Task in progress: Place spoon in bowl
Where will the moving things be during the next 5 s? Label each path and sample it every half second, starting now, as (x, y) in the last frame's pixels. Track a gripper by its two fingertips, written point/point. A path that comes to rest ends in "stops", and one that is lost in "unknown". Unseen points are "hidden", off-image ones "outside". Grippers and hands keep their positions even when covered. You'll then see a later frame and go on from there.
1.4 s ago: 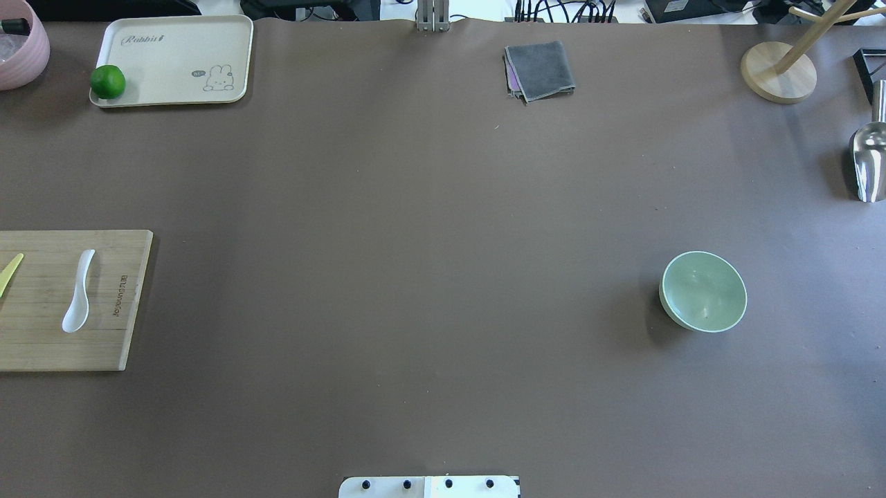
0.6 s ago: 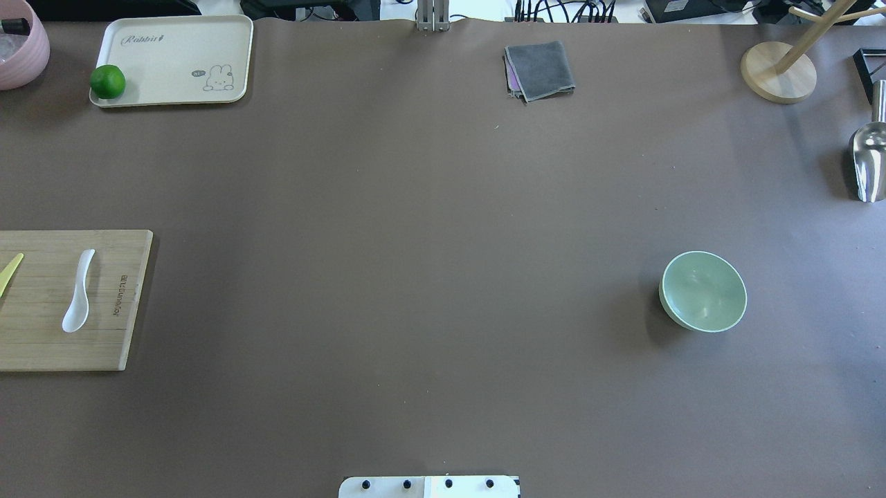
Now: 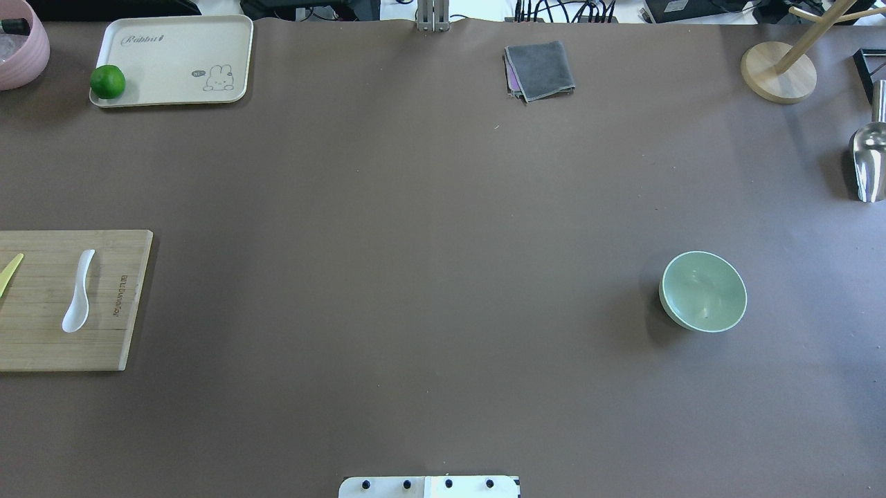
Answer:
robot's left gripper: outside outside outside outside outside outside/(14, 177) outside/(20, 184) stops
robot's right gripper: outside outside outside outside (874, 197)/outside (775, 225)/(829, 223) (721, 258)/(769, 255) (715, 273)/(760, 269) (714, 280)/(755, 276) (717, 282)/(747, 279) (722, 281)/(725, 281)

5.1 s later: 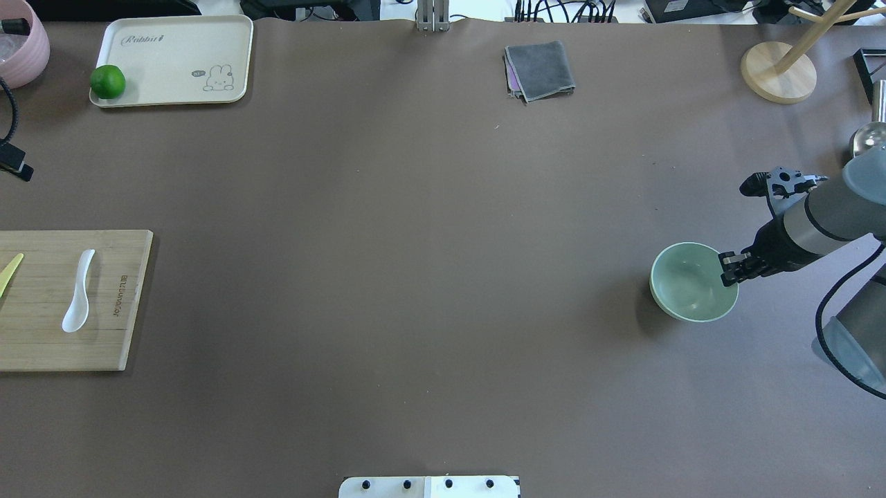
light green bowl: (694, 282) (606, 288) (519, 294) (446, 301) (426, 309) (413, 312) stops
white soup spoon: (79, 293) (79, 293) (79, 293) (79, 293) (79, 293) (79, 293) (79, 293) (81, 291) (154, 289) (248, 286) (342, 284)
robot's left gripper: outside/(19, 185) outside/(19, 198) (14, 234)/(66, 229) (39, 256)/(85, 252) (47, 269)/(90, 264) (57, 275)/(92, 271) (64, 275)/(90, 272) (77, 272)/(86, 271) (104, 251)/(113, 250) (215, 215)/(224, 213) (334, 237)/(344, 235)
robot's right gripper: (708, 277)/(711, 277) (610, 273)/(612, 273) (527, 297)/(530, 297) (480, 312)/(483, 313) (462, 320)/(465, 321) (443, 323)/(455, 325) (430, 307)/(479, 319) (472, 280)/(523, 297) (525, 247)/(575, 268) (615, 233)/(665, 248) (706, 227)/(757, 236)

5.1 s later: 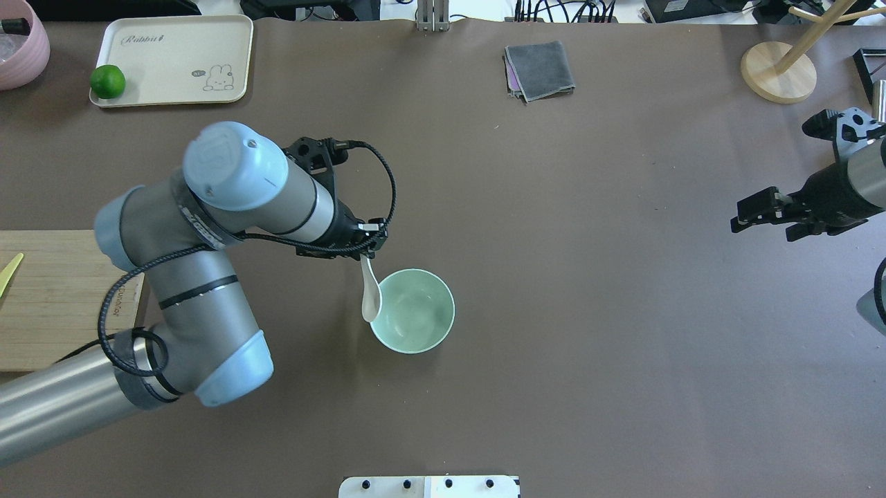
white soup spoon: (370, 284) (386, 287) (402, 291) (410, 293) stops
robot's left gripper: (359, 255)/(368, 254) (400, 276)/(412, 274) (301, 231)/(354, 229) (125, 168)/(185, 175) outside outside outside outside outside outside outside
robot's right gripper: (732, 228)/(783, 236) (796, 234)/(849, 239) (838, 236)/outside (861, 233)/outside outside outside outside outside outside outside outside

